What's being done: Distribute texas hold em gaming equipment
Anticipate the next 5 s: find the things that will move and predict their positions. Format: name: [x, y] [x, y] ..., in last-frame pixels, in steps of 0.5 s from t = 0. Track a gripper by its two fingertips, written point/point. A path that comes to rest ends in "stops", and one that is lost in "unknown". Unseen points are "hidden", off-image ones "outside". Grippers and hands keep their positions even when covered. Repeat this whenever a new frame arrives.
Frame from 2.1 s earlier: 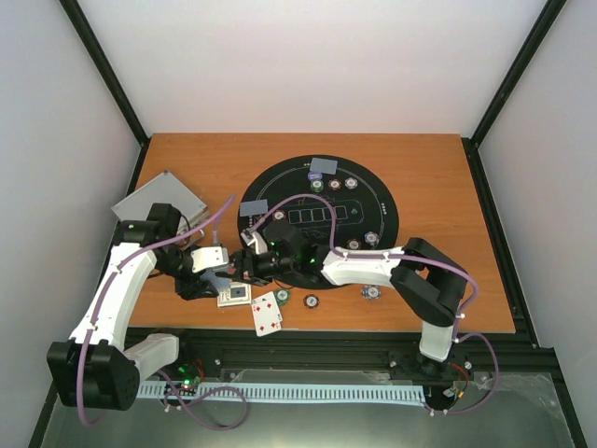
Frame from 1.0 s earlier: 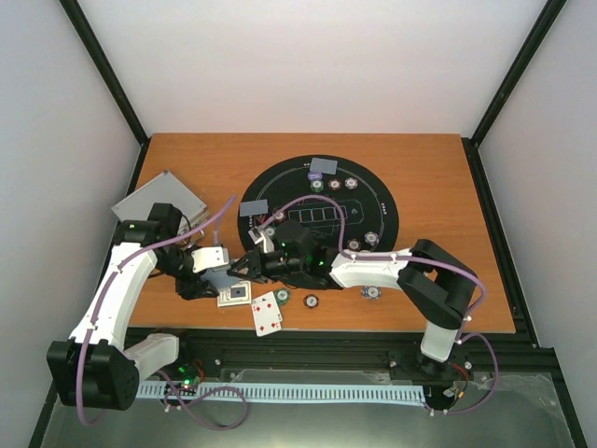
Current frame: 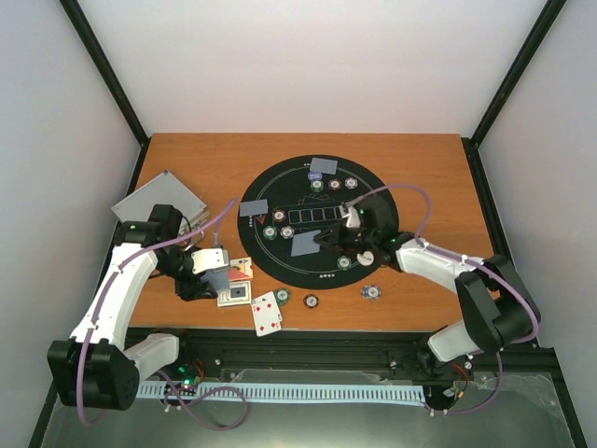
blue-backed playing card: [306, 244] [328, 251] [328, 251] hidden [328, 251] stops
blue-backed playing card: [217, 279] [217, 279] [217, 279] [217, 279] [217, 279] [219, 278] [230, 257] [242, 234] [252, 215] [255, 215] [258, 215]
robot's right gripper: [314, 239]/[314, 240] [337, 246]/[341, 248] [305, 235]/[321, 241] [231, 267]/[246, 272] [209, 279]/[224, 284] [217, 278]/[227, 283] [228, 271]/[231, 273] [247, 258]/[248, 258] [252, 211]/[252, 211] [258, 208]/[265, 210] [266, 215]/[281, 220]

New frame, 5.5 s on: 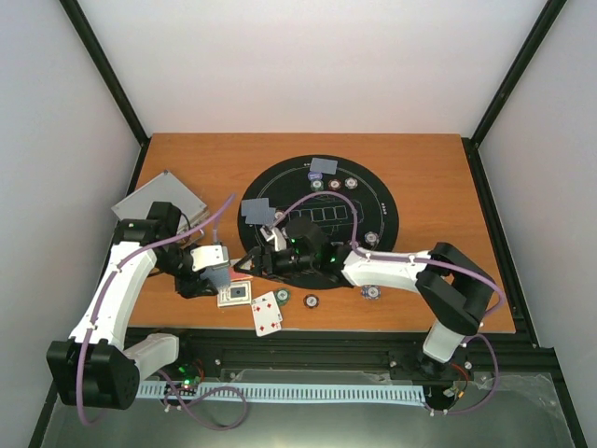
blue-backed playing card: [217, 276] [217, 276] [217, 276] [219, 275] [222, 274] [231, 269] [273, 212] [310, 167] [322, 166] stops
robot's right gripper: [234, 268]/[249, 272] [216, 273]/[230, 278] [212, 274]/[223, 280] [222, 269]/[229, 272] [230, 264]/[232, 266] [236, 262]/[236, 262] [278, 221]/[278, 222] [329, 157]/[329, 158] [332, 159]/[335, 162] [320, 171]/[335, 181] [248, 266]/[265, 270]

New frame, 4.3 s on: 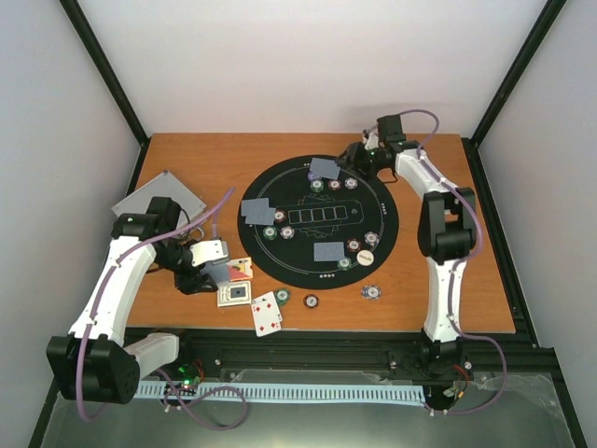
blue-backed playing card: [216, 273] [216, 273] [216, 273] [217, 274] [219, 274] [221, 275] [238, 271] [286, 259] [328, 254] [330, 260] [330, 260]
robot's right gripper: [335, 162]/[346, 171] [262, 245]/[280, 250] [229, 278]/[244, 282] [214, 278]/[228, 285] [209, 278]/[220, 284] [223, 273]/[228, 276] [236, 267]/[236, 267] [288, 252]/[289, 252] [335, 252]/[337, 254] [346, 241]/[356, 246] [271, 256]/[288, 263]

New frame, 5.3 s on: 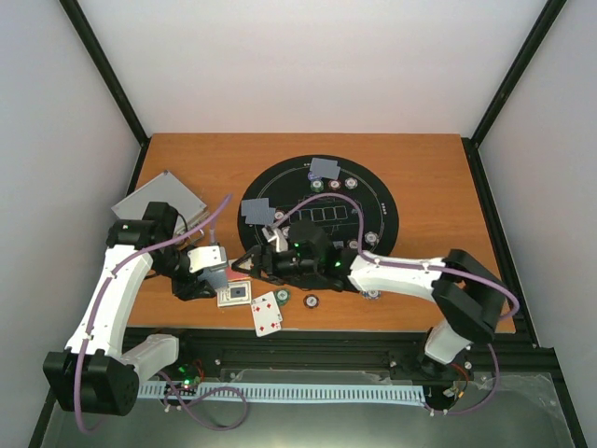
blue-backed card with red pips: [215, 277] [215, 277] [215, 277] [220, 275] [226, 272] [228, 271] [230, 269] [251, 256] [288, 221] hidden hidden
robot's right gripper: [232, 267]/[248, 273] [210, 278]/[225, 286] [206, 280]/[220, 288] [224, 272]/[233, 277] [231, 267]/[237, 271] [232, 266]/[236, 268] [231, 268]/[233, 269] [250, 255]/[251, 255] [295, 208]/[296, 208] [311, 200]/[311, 199] [301, 210]/[302, 209]

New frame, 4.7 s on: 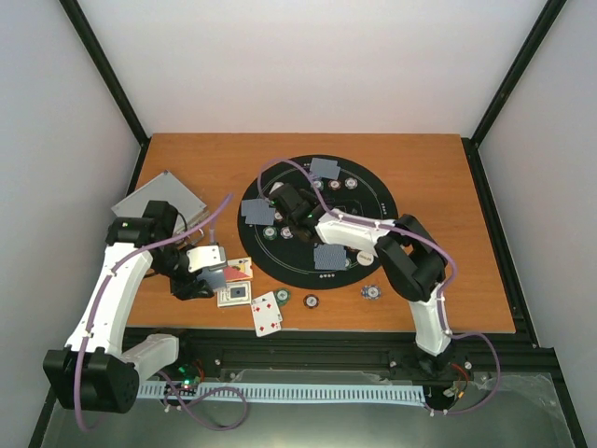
robot's right gripper: [303, 201]/[304, 200] [302, 221]/[303, 217] [301, 222]/[315, 203] [319, 230]/[334, 224] [318, 238]/[331, 234] [321, 245]/[332, 242] [325, 250]/[338, 247] [258, 252]/[275, 252] [220, 279]/[233, 282] [204, 276]/[215, 281] [209, 276]/[218, 281]

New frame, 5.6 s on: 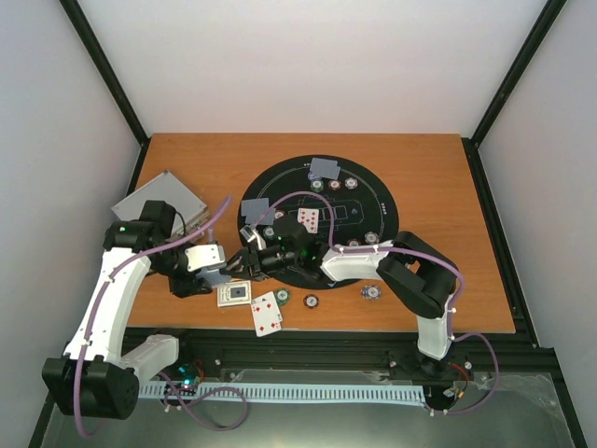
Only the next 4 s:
blue-backed playing card: [215, 275] [215, 277] [217, 277] [221, 275] [244, 253] [296, 204] hidden hidden hidden
robot's right gripper: [221, 271]/[229, 274] [216, 270]/[224, 274] [223, 267]/[228, 269] [229, 265]/[230, 265] [248, 252]/[248, 252] [303, 192]/[303, 192] [311, 197]/[312, 197] [311, 216]/[311, 214] [305, 230]/[318, 207]

